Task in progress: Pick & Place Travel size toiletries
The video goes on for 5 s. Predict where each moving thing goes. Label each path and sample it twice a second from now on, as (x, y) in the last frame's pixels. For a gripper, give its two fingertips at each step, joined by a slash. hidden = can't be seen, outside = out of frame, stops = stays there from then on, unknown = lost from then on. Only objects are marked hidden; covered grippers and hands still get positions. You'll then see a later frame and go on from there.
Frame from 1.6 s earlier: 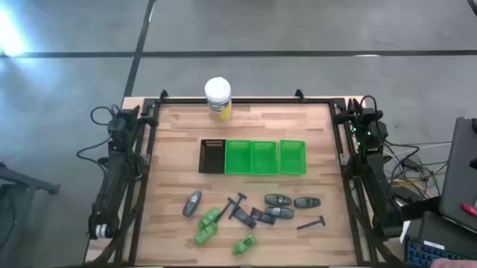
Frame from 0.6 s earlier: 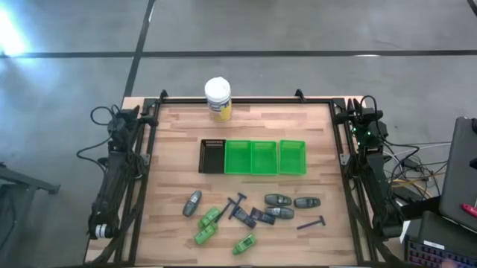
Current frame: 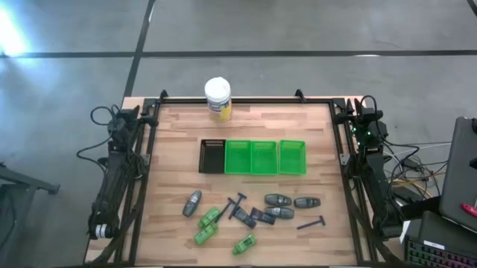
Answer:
robot's right gripper: (348, 99)/(354, 99) (347, 99)/(355, 99) (347, 99)/(356, 99) (347, 99)/(353, 99) (323, 113)/(321, 113) (312, 129)/(310, 128) (305, 179)/(304, 177) (307, 200)/(310, 195) (313, 218)/(314, 204) (312, 214)/(313, 196) (310, 209)/(310, 194)

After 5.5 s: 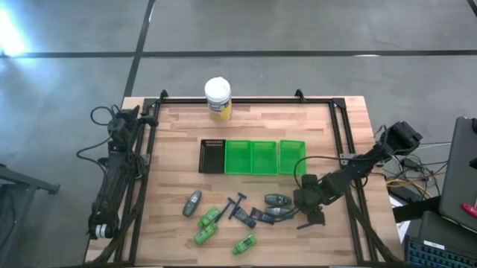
gray deodorant bottle: hidden hidden (311, 187) (298, 163) (291, 158) (287, 160) stops
gray deodorant bottle: (279, 212) (279, 212) (279, 212) (279, 212) (279, 212) (279, 212) (279, 212) (279, 212) (279, 212) (282, 204) (288, 185)
robot's right gripper: (306, 211)/(304, 196) (306, 208)/(304, 197) (305, 195)/(310, 186) (289, 153)/(298, 154) (284, 159)/(294, 160) (285, 154)/(299, 153) (291, 192)/(296, 179) (289, 214)/(287, 198) (283, 226)/(284, 207) (283, 222)/(285, 209) (292, 203)/(298, 195)

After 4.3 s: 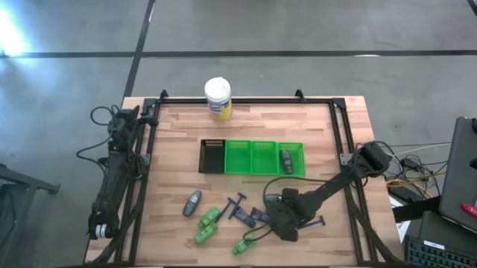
gray deodorant bottle: (279, 212) (285, 192) (291, 173) (294, 161) (297, 162) hidden hidden hidden hidden hidden hidden
robot's left gripper: (139, 106)/(148, 106) (139, 106)/(148, 106) (139, 106)/(148, 106) (139, 106)/(148, 106) (135, 102)/(144, 102) (132, 101)/(142, 102) (135, 99)/(137, 95) (175, 123)/(178, 126) (190, 172)/(194, 177) (182, 183)/(188, 189) (183, 202)/(194, 211)
robot's right gripper: (283, 224)/(284, 209) (283, 221)/(286, 211) (298, 174)/(308, 173) (290, 164)/(301, 164) (281, 170)/(290, 161) (282, 175)/(292, 166) (283, 174)/(291, 166) (283, 177)/(292, 166) (284, 176)/(291, 167) (286, 180)/(291, 170) (287, 181)/(293, 168)

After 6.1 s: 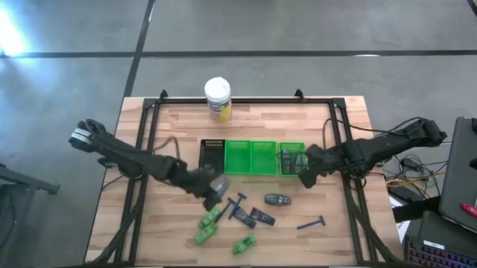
gray deodorant bottle: (220, 189) (251, 163) (262, 166) (262, 164) (262, 165) (262, 167) (263, 167) (268, 166) (282, 163) (292, 161) (291, 163)
robot's left gripper: (218, 192)/(223, 199) (254, 169)/(253, 175) (267, 172)/(265, 178) (267, 171)/(266, 177) (269, 171)/(267, 177) (268, 176)/(266, 183) (269, 173)/(267, 180) (268, 170)/(268, 177) (253, 164)/(256, 177) (234, 158)/(240, 172) (222, 161)/(226, 177)
robot's right gripper: (301, 175)/(310, 167) (288, 167)/(294, 162) (266, 162)/(269, 156) (269, 165)/(270, 160) (256, 171)/(260, 162) (257, 166)/(260, 160) (257, 167)/(260, 161) (259, 166)/(262, 162) (284, 157)/(292, 154) (286, 155)/(296, 153) (296, 188)/(301, 175)

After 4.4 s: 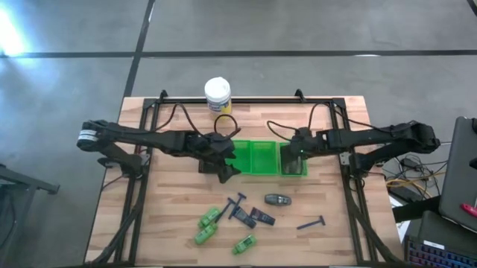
dark blue razor: (312, 223) (312, 223) (312, 223) (312, 223) (312, 223) (293, 202) (274, 181) (256, 173) (252, 173) stops
robot's left gripper: (235, 158)/(241, 172) (225, 160)/(229, 175) (222, 162)/(225, 178) (222, 162)/(225, 178) (222, 162)/(225, 178) (228, 164)/(223, 182) (246, 160)/(242, 175) (249, 162)/(245, 171) (246, 166)/(244, 169) stops
robot's right gripper: (286, 154)/(295, 152) (290, 172)/(299, 162) (321, 225)/(319, 210) (319, 230)/(317, 219) (314, 226)/(313, 223) (308, 203)/(308, 202) (280, 185)/(280, 184) (256, 177)/(256, 175) (254, 176)/(254, 175) stops

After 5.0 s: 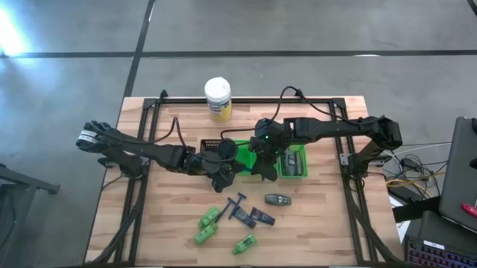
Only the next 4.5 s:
dark blue razor: (250, 171) (246, 169) (224, 165) hidden hidden hidden hidden (237, 159) stops
robot's left gripper: (246, 166)/(244, 169) (241, 165)/(240, 166) (223, 150)/(223, 152) (228, 153)/(228, 155) (229, 150)/(230, 152) (232, 149)/(233, 155) (237, 157)/(239, 165) (230, 171)/(231, 179) (220, 200)/(222, 213) (225, 200)/(229, 212)
robot's right gripper: (252, 173)/(252, 172) (251, 171)/(251, 166) (268, 138)/(277, 126) (278, 137)/(289, 127) (281, 139)/(291, 129) (282, 140)/(293, 129) (282, 141)/(293, 130) (289, 149)/(299, 138) (290, 155)/(300, 142) (290, 148)/(300, 136)

